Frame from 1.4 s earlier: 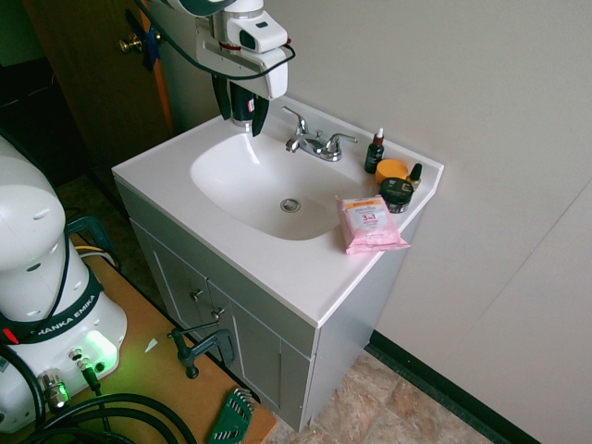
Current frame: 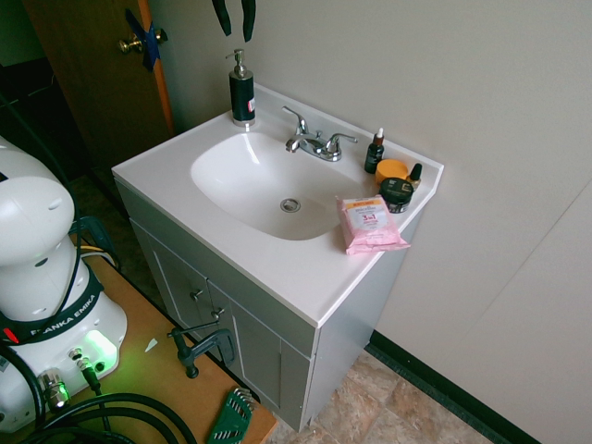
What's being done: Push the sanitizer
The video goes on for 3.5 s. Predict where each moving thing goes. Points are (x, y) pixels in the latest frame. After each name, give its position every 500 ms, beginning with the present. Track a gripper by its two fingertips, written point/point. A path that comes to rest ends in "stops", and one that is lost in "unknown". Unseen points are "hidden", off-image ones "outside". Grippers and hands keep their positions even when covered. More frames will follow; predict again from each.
robot gripper: (228, 35)/(247, 42) (228, 33)/(236, 36) (234, 40)/(237, 41) (236, 45)/(238, 45) (236, 49)/(239, 49) (238, 49)/(241, 49) (242, 39)/(245, 39) (244, 33)/(247, 33)

